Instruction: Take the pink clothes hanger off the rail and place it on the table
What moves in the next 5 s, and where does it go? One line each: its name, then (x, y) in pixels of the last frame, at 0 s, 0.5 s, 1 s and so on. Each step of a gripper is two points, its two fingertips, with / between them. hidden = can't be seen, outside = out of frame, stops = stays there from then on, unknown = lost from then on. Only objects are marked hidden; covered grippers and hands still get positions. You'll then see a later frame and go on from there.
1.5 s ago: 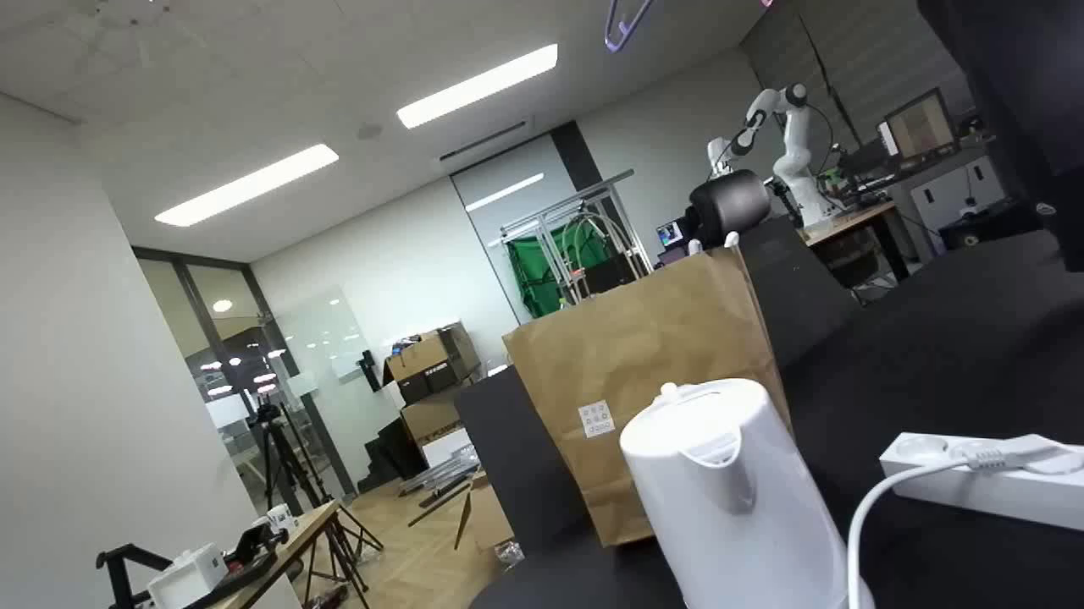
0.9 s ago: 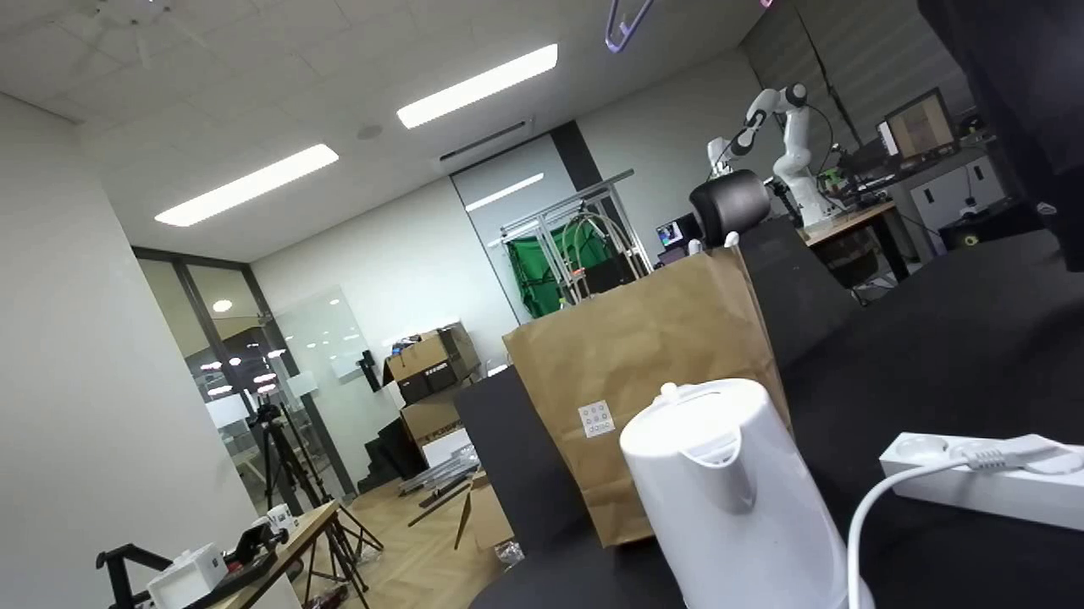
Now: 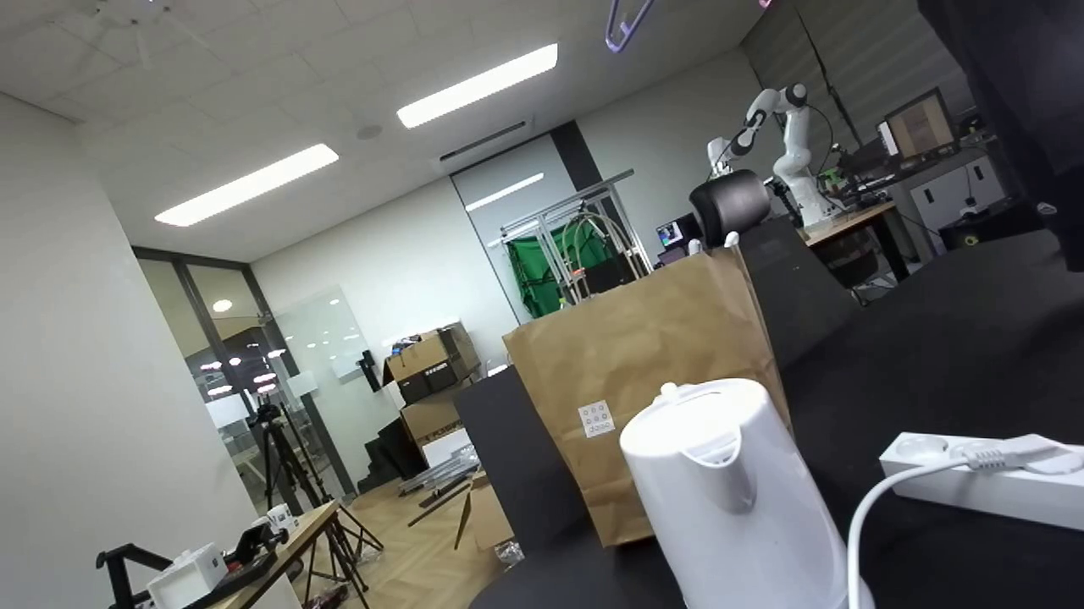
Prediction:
pink clothes hanger: (766, 2) (766, 2) (766, 2) (765, 2) (764, 2) (743, 2) (709, 2) (703, 0) hidden hidden hidden

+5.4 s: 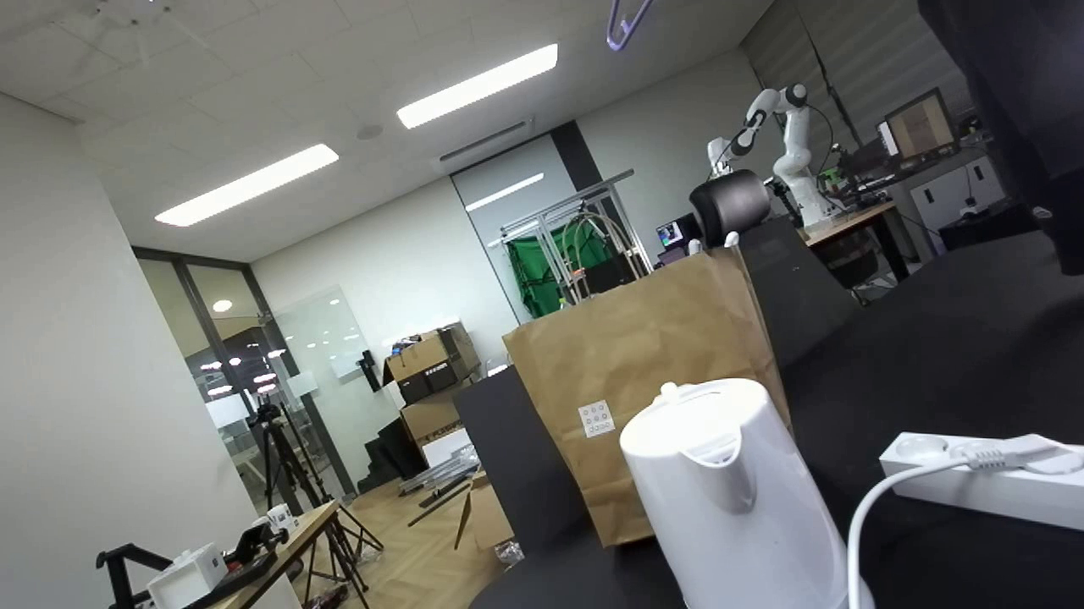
pink clothes hanger: hidden hidden hidden hidden (942, 17) (1004, 20) (982, 20) (1011, 23) (1013, 67) (1014, 106) (1018, 110)

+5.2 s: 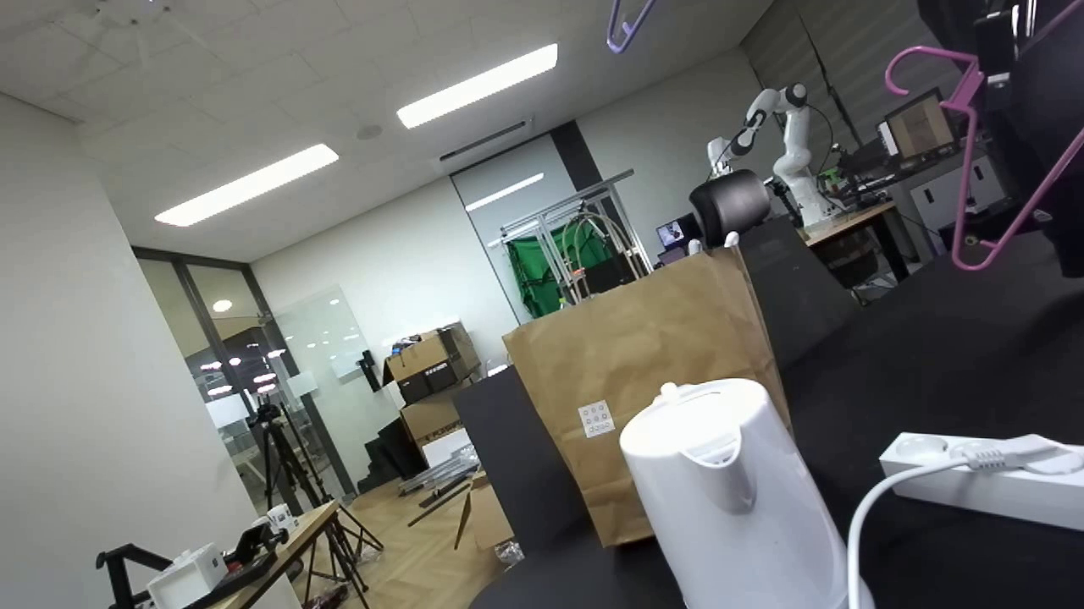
pink clothes hanger: (1020, 112) (986, 146) (972, 178) (972, 178) (964, 171) (951, 161) (968, 196) (993, 242) (1004, 263) (999, 259) (993, 266)
black robot gripper: (996, 113)/(1001, 108) (957, 158)/(964, 151) (937, 186)/(945, 179) (938, 186)/(946, 179) (927, 179)/(935, 173) (910, 168)/(918, 163) (935, 200)/(943, 194) (972, 242)/(978, 235) (988, 261)/(993, 253) (975, 255)/(981, 246) (965, 261)/(970, 252)

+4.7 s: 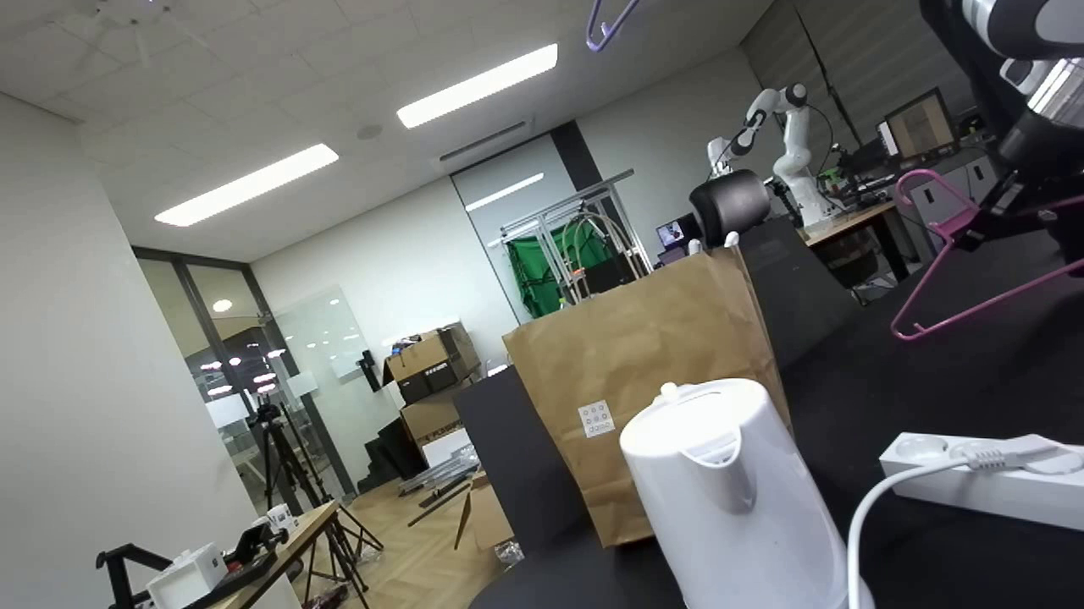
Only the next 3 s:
pink clothes hanger: (994, 255) (993, 274) (998, 288) (1003, 302) (1006, 315) (1007, 328) (1008, 341)
black robot gripper: (962, 249)/(969, 240) (968, 272)/(970, 262) (990, 298)/(992, 288) (1012, 323)/(1016, 314) (1017, 329)/(1036, 317) (1007, 318)/(1055, 300) (997, 307)/(1073, 283)

